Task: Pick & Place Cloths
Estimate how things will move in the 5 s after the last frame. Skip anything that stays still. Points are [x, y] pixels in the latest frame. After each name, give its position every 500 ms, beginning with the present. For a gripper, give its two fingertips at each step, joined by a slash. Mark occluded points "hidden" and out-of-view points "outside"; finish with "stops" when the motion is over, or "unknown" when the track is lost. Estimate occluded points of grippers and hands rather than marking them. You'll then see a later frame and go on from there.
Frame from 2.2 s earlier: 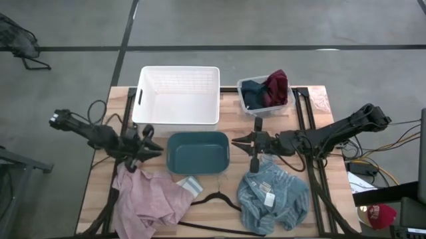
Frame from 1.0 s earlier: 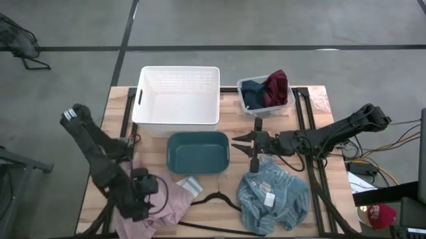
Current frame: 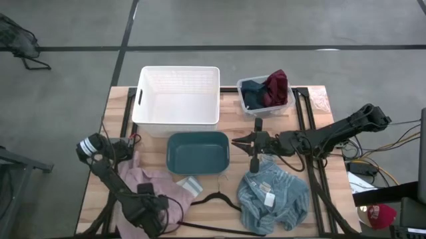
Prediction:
pink shirt: [150, 200] [150, 199] [149, 195] [154, 194] [172, 178] [170, 137] [167, 96] [172, 86] [181, 96] [188, 105] [186, 107]
robot's left gripper: [150, 200]/[151, 211] [153, 206]/[153, 206] [143, 190]/[143, 190] [157, 183]/[157, 184] [171, 164]/[171, 165] [175, 117]/[175, 118] [152, 69]/[153, 69] [151, 56]/[152, 57] [184, 85]/[185, 86] [184, 86]/[185, 88] [182, 89]/[186, 95]

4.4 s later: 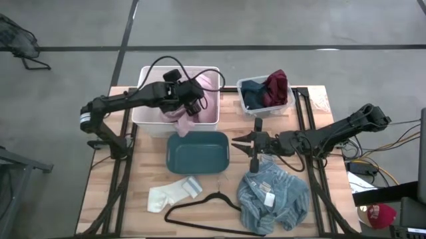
blue striped shirt: [272, 197] [272, 197] [272, 197] [272, 197] [272, 197] [272, 197] [272, 197] [272, 198] [270, 197] [264, 188] [253, 169]
robot's left gripper: [187, 86]/[188, 88] [179, 86]/[182, 91] [191, 107]/[194, 115] [190, 138]/[190, 147] [184, 145]/[182, 155] [183, 150]/[181, 160] stops
robot's right gripper: [232, 144]/[232, 140] [231, 144]/[232, 140] [232, 143]/[232, 141] [232, 144]/[232, 141] [236, 157]/[236, 151] [248, 182]/[249, 170] [265, 194]/[271, 179] [266, 198]/[268, 184] [263, 191]/[264, 189] [263, 183]/[263, 182] [263, 168]/[264, 167]

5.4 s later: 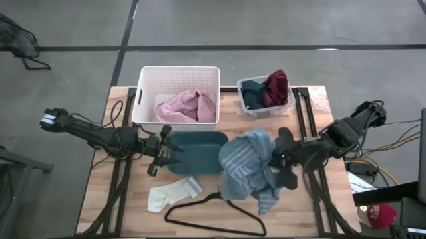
blue striped shirt: [251, 167] [245, 149] [245, 137] [244, 124] [228, 107] [202, 92] [186, 90] [185, 97] [185, 100] stops
robot's right gripper: [263, 163]/[263, 162] [258, 146]/[259, 145] [257, 131]/[258, 130] [259, 123]/[260, 121] [242, 109]/[243, 107] [213, 86]/[214, 85] [193, 80]/[194, 79] [190, 88]/[193, 85] [195, 91]/[201, 83] [222, 112]/[225, 104] [241, 149]/[241, 143]

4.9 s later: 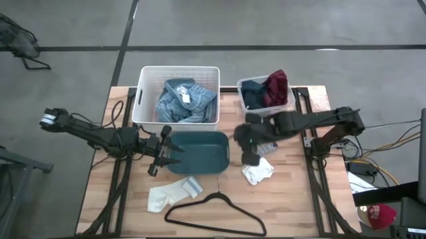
gray striped sock: [261, 151] [261, 151] hidden hidden [260, 151] [253, 149] [241, 146] [229, 143] [220, 149] [212, 157] [205, 159]
robot's right gripper: [239, 144]/[239, 138] [246, 152]/[247, 149] [251, 153]/[252, 148] [249, 152]/[251, 144] [248, 149]/[250, 144] [247, 150]/[247, 150] [238, 146]/[238, 146] [228, 135]/[228, 135] [214, 139]/[214, 139] [208, 151]/[209, 149] [221, 155]/[223, 146]

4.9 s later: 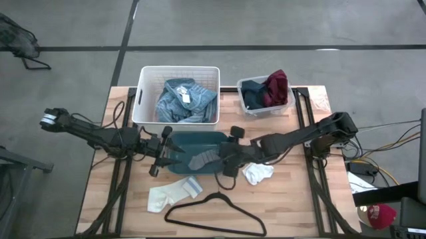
short white sock: [258, 171] hidden [258, 171] [255, 171] [250, 172] [245, 173] [242, 174] [231, 173] [218, 157] [211, 148] [211, 150]
robot's right gripper: [217, 153]/[218, 145] [246, 171]/[249, 161] [259, 173]/[264, 165] [256, 174]/[260, 167] [254, 172]/[254, 171] [249, 172]/[250, 172] [244, 177]/[244, 176] [236, 175]/[236, 175] [224, 153]/[224, 153] [216, 146]/[216, 146] [215, 149]/[216, 145]

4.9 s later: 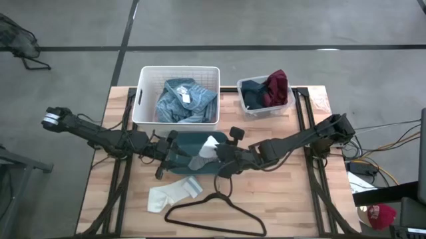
short white sock: [211, 149] [212, 154] [212, 158] stops
white sock with striped cuff: [174, 193] [174, 193] [174, 193] [174, 193] [175, 193] [176, 193] [175, 184] [174, 173] [176, 165] [185, 160] [193, 156]
robot's left gripper: [190, 156]/[187, 165] [187, 164]/[184, 173] [171, 193]/[166, 202] [166, 197]/[163, 206] [165, 193]/[165, 201] [167, 192]/[167, 197] [165, 198]/[165, 198] [170, 186]/[170, 186] [171, 152]/[171, 153] [186, 136]/[186, 136] [192, 148]/[192, 150]
robot's right gripper: [215, 148]/[216, 145] [211, 153]/[214, 144] [211, 155]/[215, 143] [210, 156]/[215, 142] [210, 157]/[215, 142] [210, 156]/[215, 143] [211, 155]/[215, 145] [212, 155]/[216, 145] stops

